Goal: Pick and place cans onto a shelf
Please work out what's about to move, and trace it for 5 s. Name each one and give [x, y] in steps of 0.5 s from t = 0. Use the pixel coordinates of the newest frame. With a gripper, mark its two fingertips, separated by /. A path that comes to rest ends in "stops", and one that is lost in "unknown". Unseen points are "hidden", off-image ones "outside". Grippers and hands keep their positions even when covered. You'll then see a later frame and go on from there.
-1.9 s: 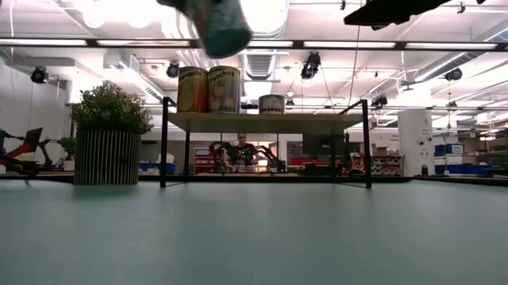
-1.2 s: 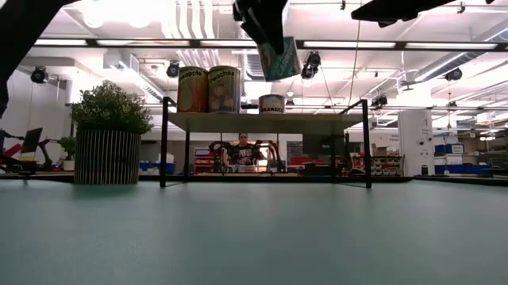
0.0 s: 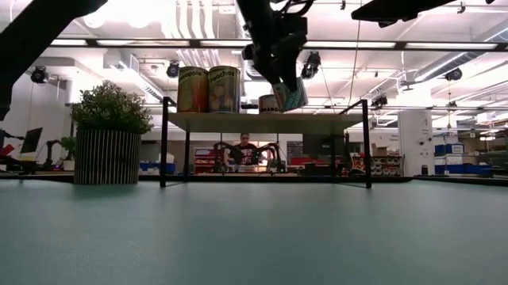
teal carrots can: [290, 94] [283, 99] [279, 101] [279, 101] [278, 101] [274, 101] stops
robot's left gripper: [279, 85]/[292, 86] [277, 87]/[291, 87] [278, 77]/[293, 78] [280, 79]/[286, 81] [277, 91]/[278, 91] [273, 92]/[273, 92] [276, 79]/[276, 79] [296, 32]/[296, 32] [275, 31]/[275, 31] outside outside
robot's right gripper: [352, 16]/[352, 16] [352, 16]/[352, 16] [351, 17]/[351, 17] [351, 17]/[351, 17] [352, 17]/[352, 17] [352, 17]/[352, 18] [352, 17]/[352, 17] [352, 19]/[352, 19] [351, 18]/[351, 18] [423, 79]/[423, 79] outside

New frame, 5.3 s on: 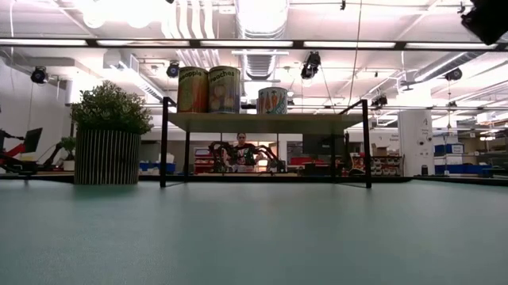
mixed fruit can: hidden hidden hidden hidden hidden hidden hidden [318, 75] [321, 85] [324, 94] [324, 96]
robot's right gripper: outside outside outside outside outside [389, 26]/[389, 52] [316, 57]/[317, 65] [319, 63]/[323, 68] [327, 77]/[329, 80] [321, 70]/[324, 73] [324, 79]/[325, 80]

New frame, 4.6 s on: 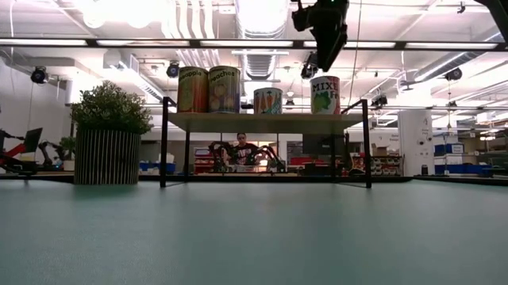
mixed fruit can: [325, 96] [324, 96] [321, 96] [314, 95] stops
robot's right gripper: [322, 68]/[324, 71] [323, 82]/[323, 82] [318, 88]/[318, 88] [313, 84]/[313, 84] [303, 72]/[303, 72] [266, 79]/[266, 79] [265, 94]/[265, 94] [269, 92]/[269, 93] [273, 74]/[273, 74] [280, 27]/[280, 27] [326, 25]/[326, 25]

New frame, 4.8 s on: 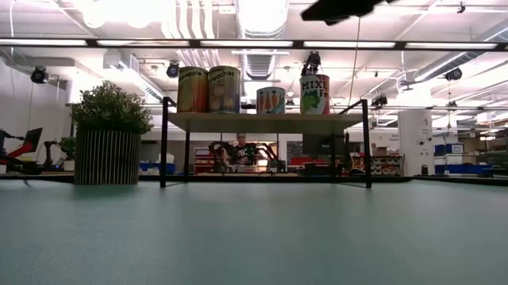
robot's left gripper: outside outside outside outside outside outside [92, 7]/[92, 7] [95, 12]/[95, 12] [97, 31]/[97, 31] stops
robot's right gripper: [307, 17]/[307, 17] [350, 6]/[350, 6] outside [385, 14]/[385, 14] [406, 9]/[406, 9] [400, 39]/[400, 39] [398, 47]/[398, 47] [401, 51]/[401, 51] [397, 57]/[397, 57] stops

